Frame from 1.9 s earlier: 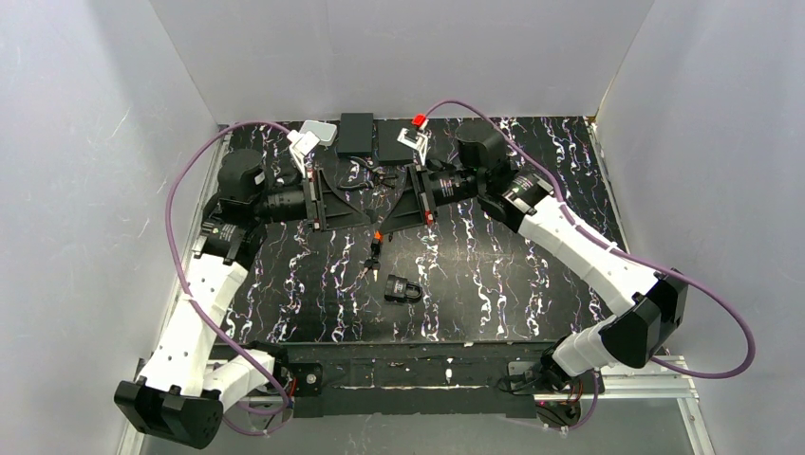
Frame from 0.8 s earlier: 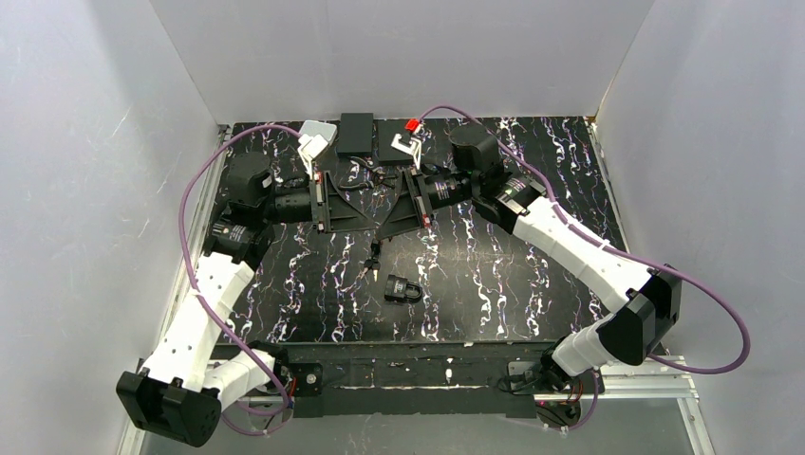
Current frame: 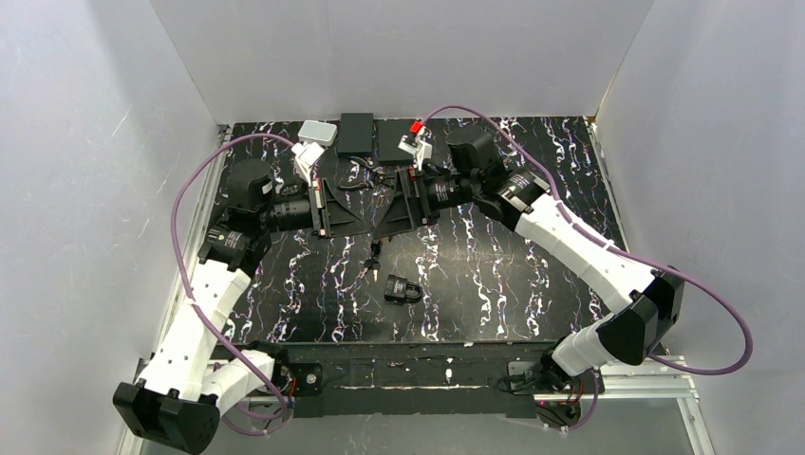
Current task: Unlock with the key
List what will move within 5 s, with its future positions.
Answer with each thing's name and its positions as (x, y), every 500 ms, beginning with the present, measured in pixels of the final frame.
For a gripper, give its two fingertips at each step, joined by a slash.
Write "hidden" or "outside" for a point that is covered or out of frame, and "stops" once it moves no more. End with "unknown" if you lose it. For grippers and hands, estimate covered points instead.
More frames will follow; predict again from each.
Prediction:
black padlock: (402, 290) (402, 290) (402, 290) (398, 285) (394, 280) (391, 277) (391, 277) (391, 277) (391, 277) hidden hidden
small key: (371, 231) (351, 240) hidden hidden hidden hidden hidden hidden hidden hidden hidden
robot's left gripper: (372, 227)/(372, 227) (348, 239)/(349, 239) (333, 260)/(334, 259) (329, 267)/(330, 267) (323, 287)/(325, 286) (321, 291)/(323, 291) (316, 297)/(317, 297) (314, 297)/(315, 296) (312, 297)/(314, 296) (313, 297)/(315, 296) (322, 290)/(323, 290)
robot's right gripper: (373, 232)/(388, 227) (395, 228)/(427, 232) (410, 269)/(430, 274) (402, 296)/(410, 295) (408, 297)/(417, 295) (405, 254)/(415, 253) (392, 261)/(425, 263) (378, 277)/(412, 278) (386, 283)/(406, 282) (402, 278)/(422, 271) (416, 258)/(436, 249)

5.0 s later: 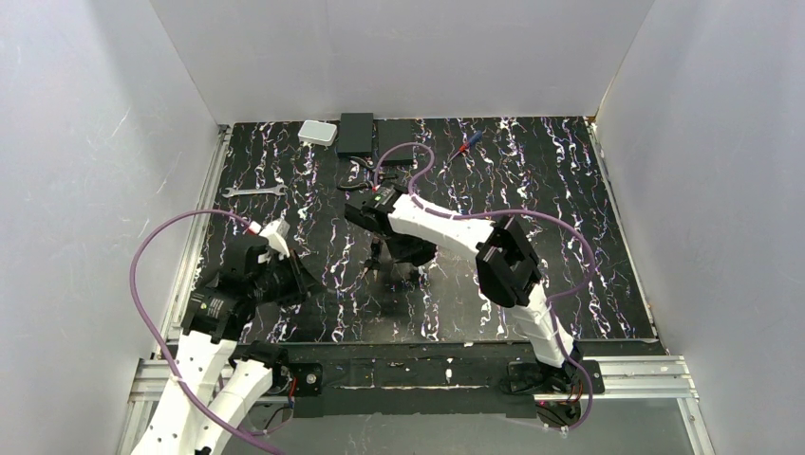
small key: hidden (355, 258) (392, 254) (412, 244) (416, 235) (418, 235) stops
robot's left gripper: (324, 287)/(325, 287) (350, 259)/(351, 258) (389, 259)/(390, 258) (408, 243)/(409, 242) (410, 233)/(410, 232) (414, 236)/(414, 234) stops
robot's right gripper: (416, 257)/(436, 248) (433, 219)/(456, 223) (443, 224)/(461, 237) (437, 229)/(454, 243) (433, 228)/(449, 244) (429, 225)/(444, 240) stops

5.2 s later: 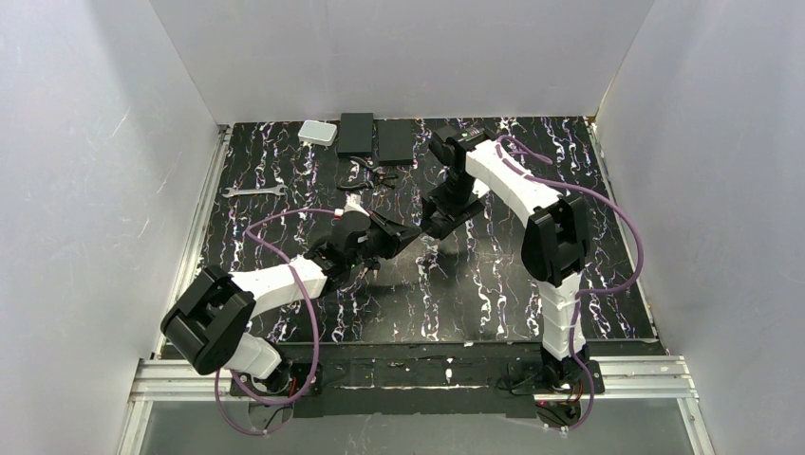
black padlock: (438, 222) (438, 222) (438, 221) (437, 218) (435, 214) (435, 213) (432, 211) (431, 211) (430, 210) stops
small key: (423, 231) (423, 231) (423, 228) (421, 224) (419, 221) (420, 220) (417, 219) (417, 219) (416, 218) stops
robot's left gripper: (418, 231)/(418, 230) (419, 231)/(420, 230) (421, 229)/(422, 228) (419, 226)/(420, 225) (414, 220)/(415, 219) (419, 220)/(420, 219) (414, 219)/(415, 218) (414, 221)/(414, 219) (416, 219)/(417, 218) (416, 219)/(417, 218) (408, 215)/(409, 214)
robot's right gripper: (427, 223)/(442, 238) (427, 223)/(442, 238) (429, 221)/(443, 236) (427, 217)/(441, 233) (421, 211)/(433, 228) (425, 211)/(437, 228) (419, 209)/(431, 227) (420, 209)/(431, 227) (421, 208)/(432, 226) (422, 209)/(432, 227) (417, 203)/(425, 223)

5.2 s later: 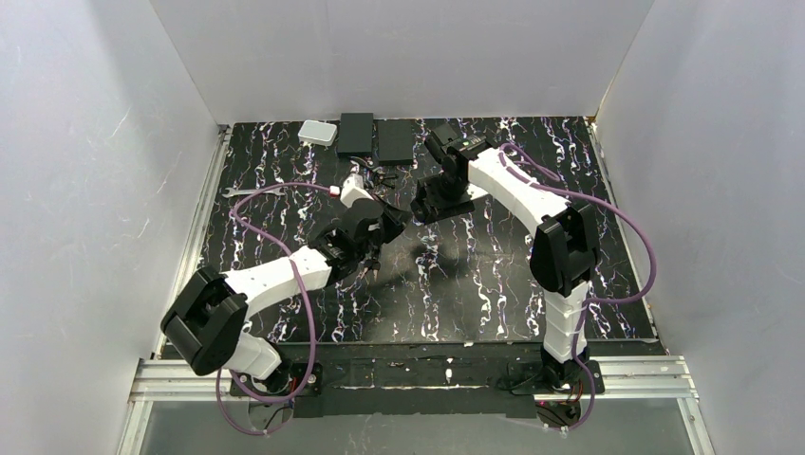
black padlock: (425, 207) (423, 201) (421, 203) (422, 209) (420, 218) (418, 224) (416, 225) (414, 227) (409, 229) stops
small key: (411, 214) (409, 206) (407, 208) (410, 215) (410, 225) (407, 230) (406, 231) hidden hidden hidden hidden
robot's left gripper: (409, 216)/(410, 215) (407, 209)/(408, 208) (404, 209)/(405, 208) (404, 211)/(405, 210) (409, 228)/(410, 227) (406, 230)/(407, 229) (405, 232)/(406, 230) (405, 234)/(406, 233) (401, 236)/(402, 235) stops
robot's right gripper: (417, 203)/(425, 223) (415, 194)/(422, 215) (412, 195)/(420, 215) (410, 198)/(417, 218) (411, 219)/(420, 238) (407, 221)/(416, 240) (406, 222)/(416, 241) (405, 224)/(415, 243) (400, 226)/(411, 245) stops

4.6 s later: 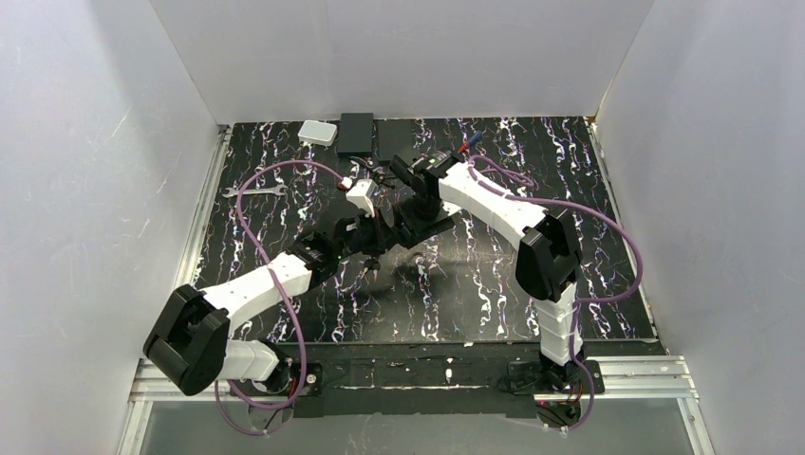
black padlock: (406, 231) (405, 231) (402, 229) (405, 231) (402, 233) (396, 233) (391, 233) (389, 230) (386, 228) stops
robot's left gripper: (398, 238)/(400, 238) (397, 239)/(398, 239) (395, 234)/(396, 234) (397, 238)/(399, 238) (391, 237)/(404, 241) (357, 226)/(384, 226) (348, 233)/(369, 225) (371, 235)/(387, 227) (384, 230)/(391, 224) (380, 232)/(387, 227) (371, 232)/(378, 230)
robot's right gripper: (397, 229)/(409, 247) (395, 230)/(407, 249) (393, 226)/(405, 244) (395, 229)/(407, 248) (392, 231)/(403, 250) (375, 231)/(390, 251) (378, 226)/(394, 245) (378, 226)/(394, 244) (377, 222)/(393, 240) (372, 213)/(394, 236) (389, 172)/(414, 197)

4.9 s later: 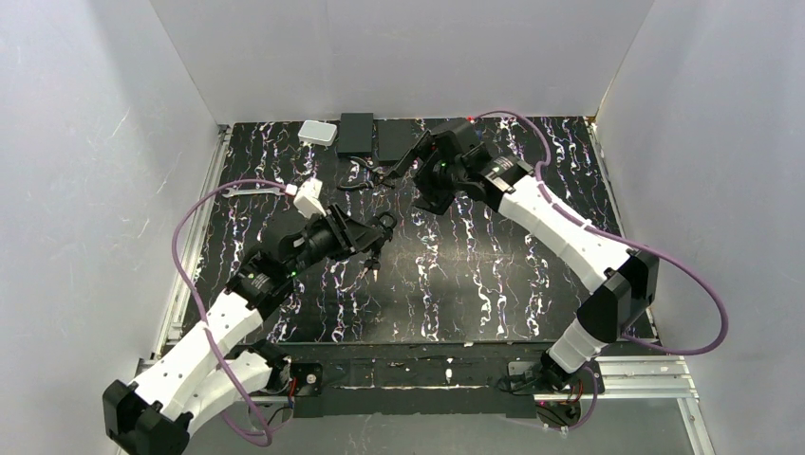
black padlock: (380, 227) (382, 230) (384, 230) (385, 232) (385, 225) (383, 216) (380, 212) (378, 211) (380, 209) stops
robot's left gripper: (372, 233)/(379, 231) (373, 236)/(381, 235) (375, 235)/(383, 234) (381, 233)/(388, 235) (375, 219)/(382, 221) (372, 202)/(380, 204) (368, 190)/(376, 189) (359, 183)/(365, 181) (369, 187)/(374, 185) (372, 183)/(377, 181) (373, 178)/(378, 177)
robot's right gripper: (387, 176)/(413, 202) (385, 185)/(406, 206) (374, 204)/(395, 222) (373, 214)/(389, 227) (363, 217)/(377, 229) (365, 220)/(379, 232) (376, 223)/(386, 230) (400, 208)/(418, 206) (391, 214)/(405, 197) (380, 225)/(386, 213) (373, 226)/(373, 224)

